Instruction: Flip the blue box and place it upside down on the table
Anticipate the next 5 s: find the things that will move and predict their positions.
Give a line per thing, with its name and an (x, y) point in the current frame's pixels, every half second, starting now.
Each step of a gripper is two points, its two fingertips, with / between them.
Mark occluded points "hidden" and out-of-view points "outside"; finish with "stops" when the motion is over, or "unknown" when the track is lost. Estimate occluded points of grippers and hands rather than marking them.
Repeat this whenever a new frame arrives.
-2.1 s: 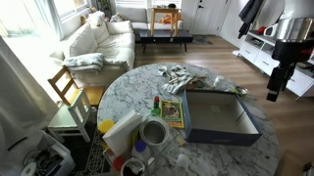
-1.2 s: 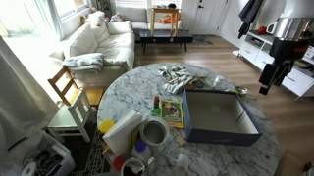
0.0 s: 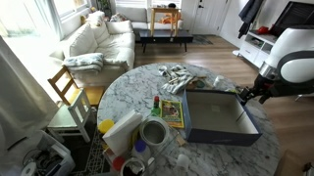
blue cardboard box: (219, 117) (219, 117) (219, 117) (219, 117) (219, 117) (217, 113) (215, 109) (217, 106) (222, 106) (223, 108) (223, 113)
gripper: (260, 102)/(243, 105) (259, 102)/(243, 104) (249, 96)/(235, 97) (246, 97)/(232, 99) (250, 97)/(235, 98) (246, 102)/(235, 101) (236, 98)/(234, 98) (234, 92)/(234, 92) (234, 89)/(233, 89) (228, 82)/(228, 82) (225, 74)/(225, 74)

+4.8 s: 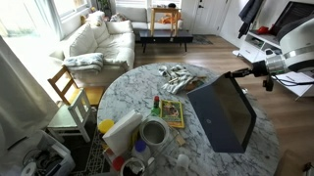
blue cardboard box: (223, 112) (222, 113) (221, 113) (220, 113) (220, 113) (221, 113) (223, 113) (227, 112) (225, 111) (224, 114) (225, 119)
gripper: (226, 77)/(226, 77) (224, 73)/(224, 73) (224, 73)/(224, 73) (223, 72)/(223, 72) (224, 72)/(224, 72) (223, 73)/(223, 73) (225, 72)/(225, 72) (229, 72)/(229, 73) (228, 70)/(228, 71) (226, 72)/(226, 72) (224, 76)/(225, 78)

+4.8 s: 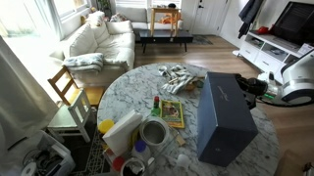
gripper: (224, 76)/(225, 77) (224, 75)/(228, 80) (226, 75)/(233, 85) (223, 80)/(227, 91) (226, 75)/(231, 86) (227, 73)/(232, 83) (234, 67)/(238, 75) (231, 67)/(234, 74) (231, 63)/(233, 70) (237, 61)/(234, 67) (232, 60)/(227, 62)

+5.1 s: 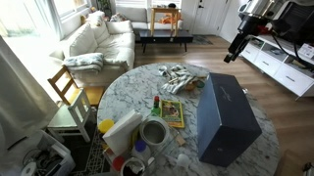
blue cardboard box: (225, 120) (225, 120) (225, 120) (225, 120) (225, 120) (226, 120) (227, 120) (229, 120) (235, 121) (246, 125) (260, 133)
gripper: (232, 61)/(227, 63) (231, 59)/(224, 62) (229, 64)/(218, 72) (230, 74)/(218, 85) (225, 75)/(212, 88) (225, 74)/(213, 87) (226, 73)/(214, 87) (229, 71)/(218, 86) (238, 73)/(228, 88) (249, 74)/(243, 91) (258, 76)/(254, 94)

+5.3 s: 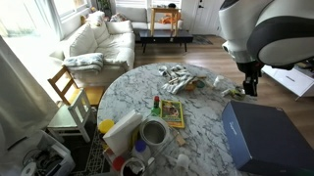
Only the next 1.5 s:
gripper: (258, 76)/(254, 94) (257, 70)/(249, 85) (250, 51)/(239, 62) (247, 44)/(236, 54)

